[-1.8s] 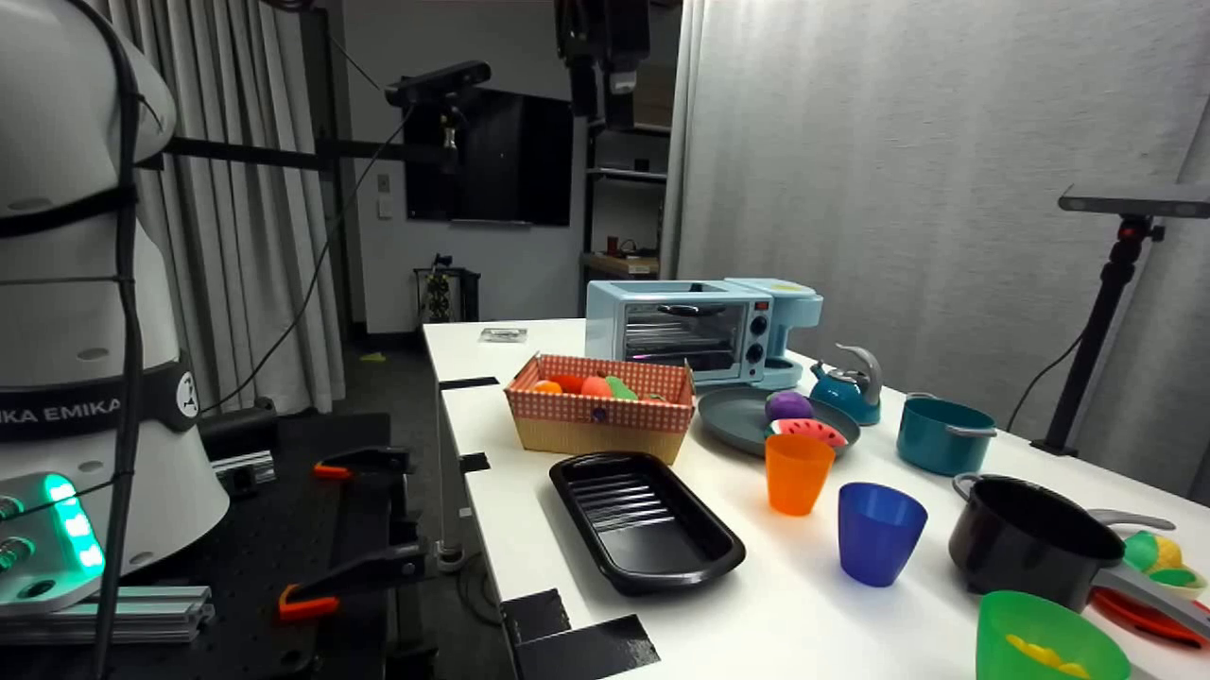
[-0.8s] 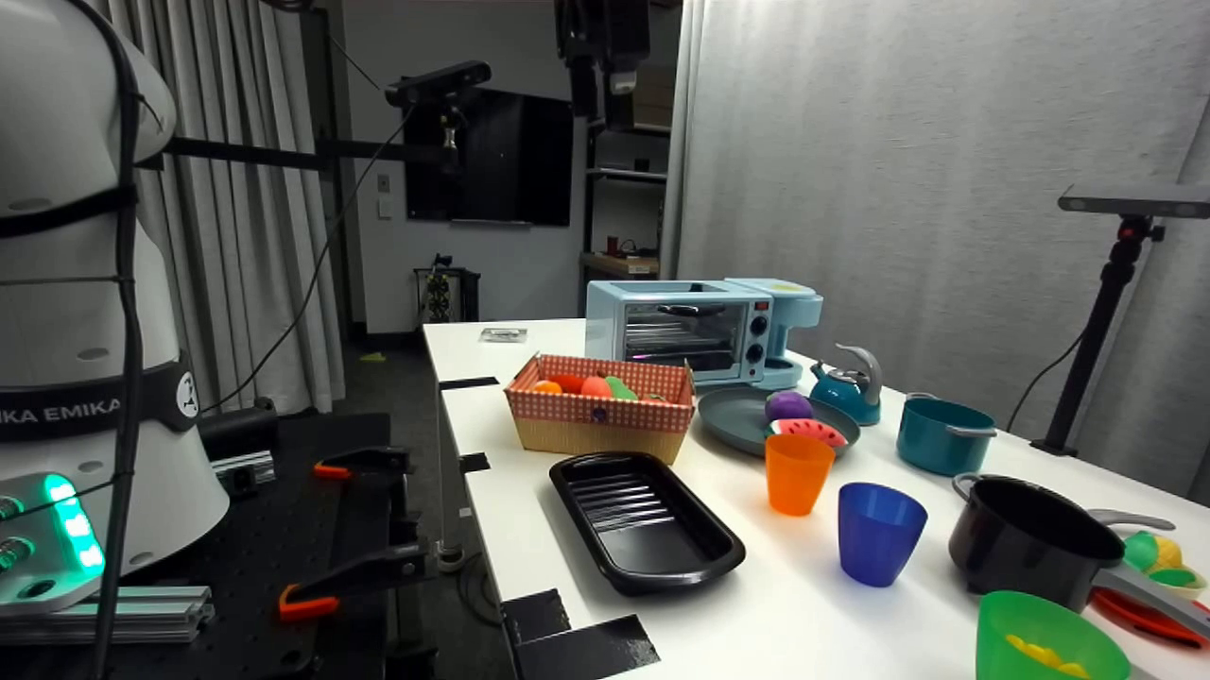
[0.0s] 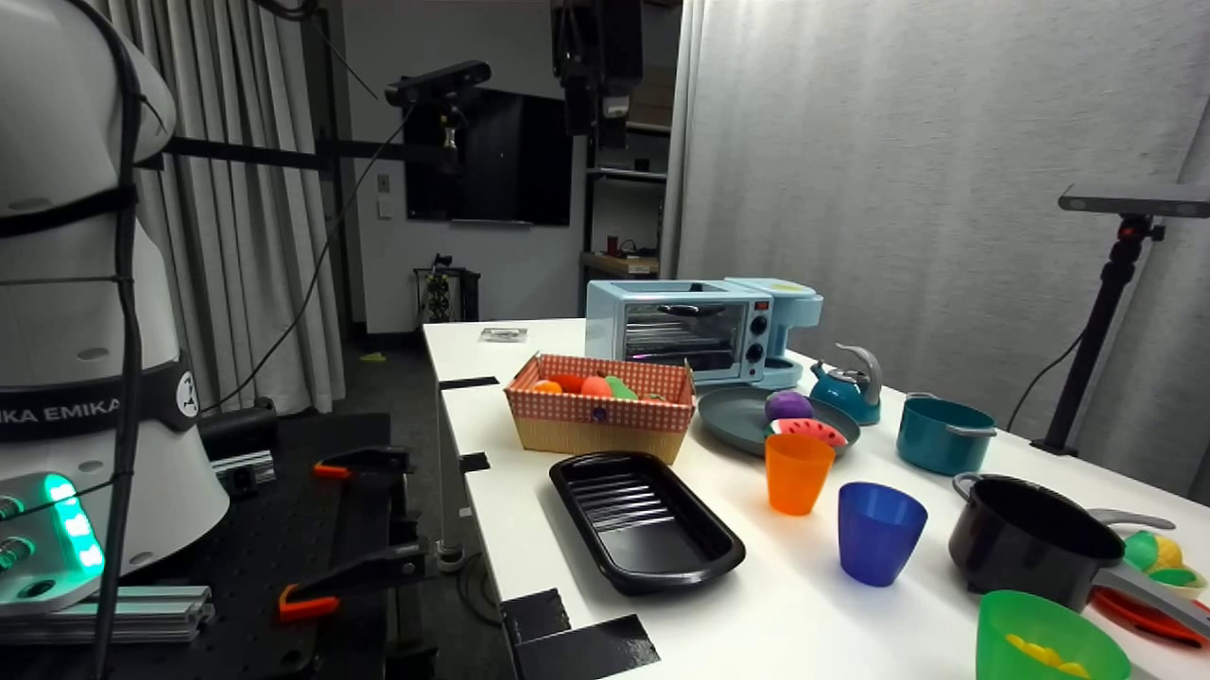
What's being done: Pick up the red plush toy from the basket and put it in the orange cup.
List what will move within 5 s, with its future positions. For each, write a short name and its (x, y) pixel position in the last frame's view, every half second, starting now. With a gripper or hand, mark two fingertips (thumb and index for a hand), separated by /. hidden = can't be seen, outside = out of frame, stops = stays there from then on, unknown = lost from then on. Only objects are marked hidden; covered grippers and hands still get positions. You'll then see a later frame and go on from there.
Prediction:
gripper: (612, 153)/(582, 139) (586, 213)/(558, 190) (548, 279)/(517, 251) (547, 324)/(502, 294) (556, 356)/(498, 330) (559, 371)/(496, 349) (559, 372)/(496, 350) (562, 370)/(498, 350) (623, 323)/(550, 321) (659, 288)/(591, 293) (664, 297)/(601, 298)

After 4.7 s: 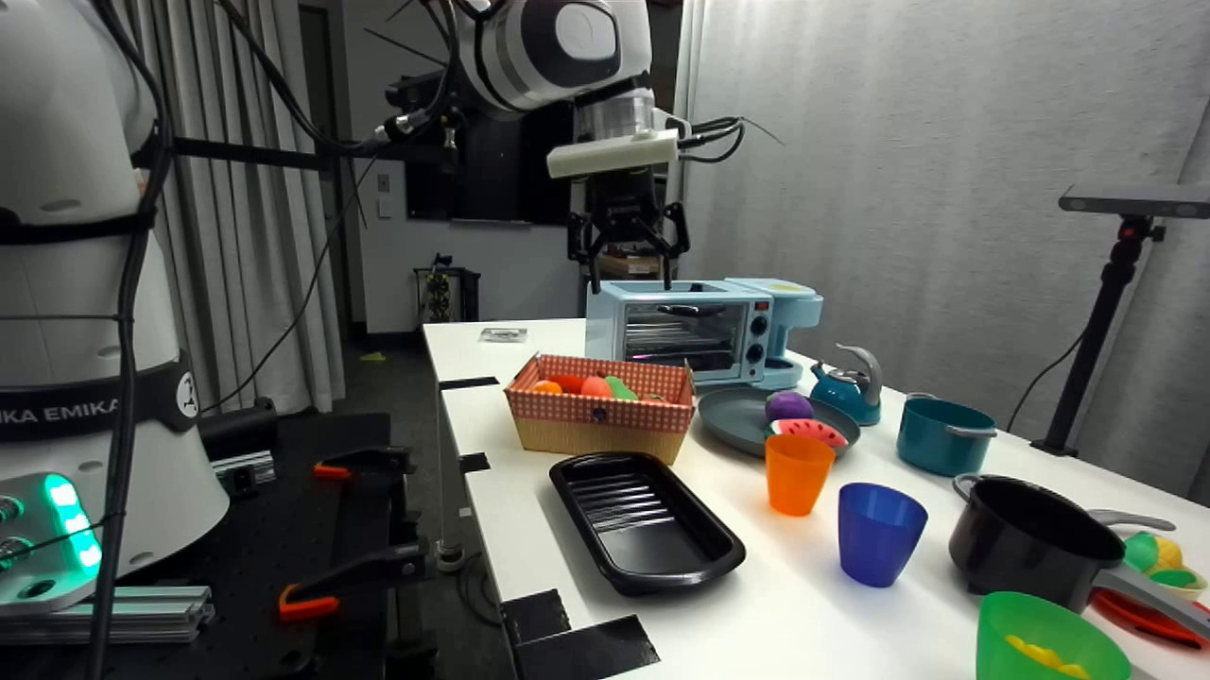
gripper: (666, 288)/(601, 293) (650, 308)/(589, 305) (629, 325)/(571, 320) (623, 340)/(567, 333) (627, 352)/(572, 344) (627, 364)/(571, 356) (628, 370)/(573, 363) (629, 376)/(574, 370) (634, 384)/(579, 376) (632, 391)/(577, 383) (627, 398)/(576, 390)

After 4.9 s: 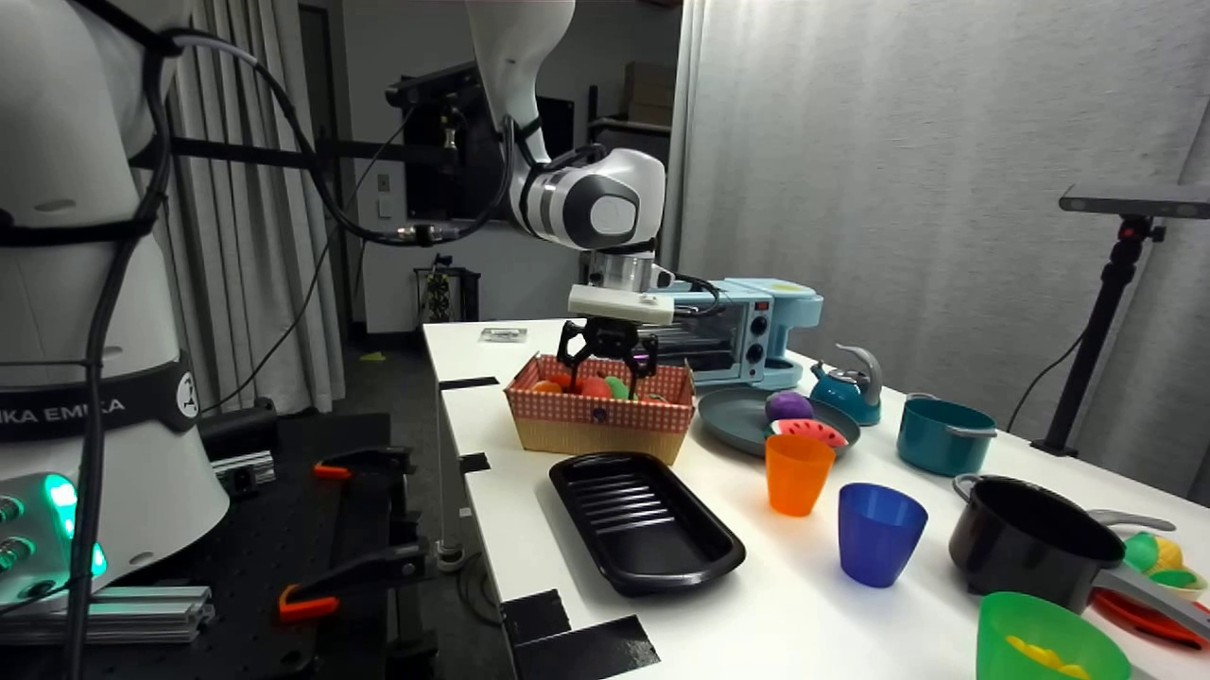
red plush toy: (597, 393) (602, 388) (606, 384) (612, 378) (632, 355) (656, 333) (693, 335) (722, 342) (751, 350) (772, 367) (784, 386)
human hand: outside outside outside outside outside (144, 200)/(159, 208) (152, 228)/(188, 230) (165, 251)/(219, 257) (173, 271)/(233, 278) (176, 287)/(233, 294) (181, 299)/(238, 306)
gripper: (628, 396)/(575, 388) (616, 401)/(586, 397) (610, 398)/(600, 396) (617, 381)/(609, 381) (625, 359)/(617, 359) (663, 337)/(654, 337) (701, 340)/(692, 340) (731, 349)/(721, 348) (759, 358)/(748, 357) (783, 377)/(773, 375) (788, 397)/(777, 395)

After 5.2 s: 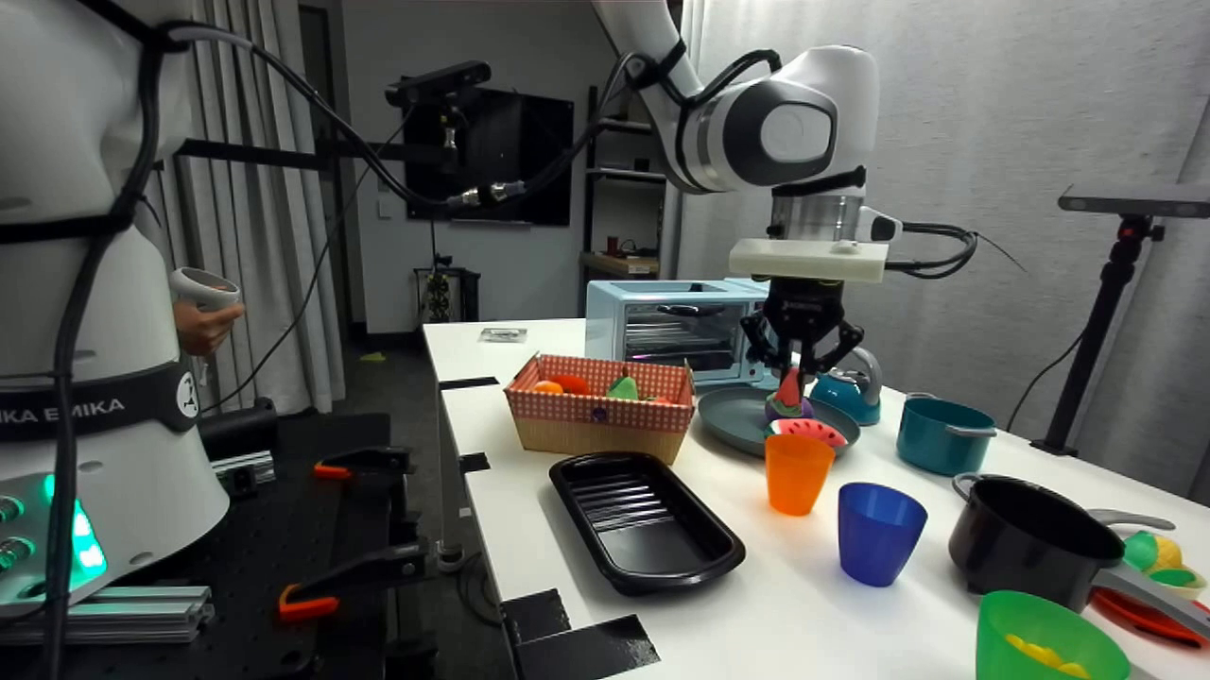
gripper: (795, 403)/(784, 401) (806, 410)/(795, 408) (813, 412)/(786, 406) (838, 409)/(768, 394) (843, 408)/(767, 391) (840, 409)/(764, 391) (786, 423)/(718, 400) (756, 420)/(691, 398) (726, 417)/(662, 395) (706, 410)/(643, 389) (705, 412)/(642, 391)

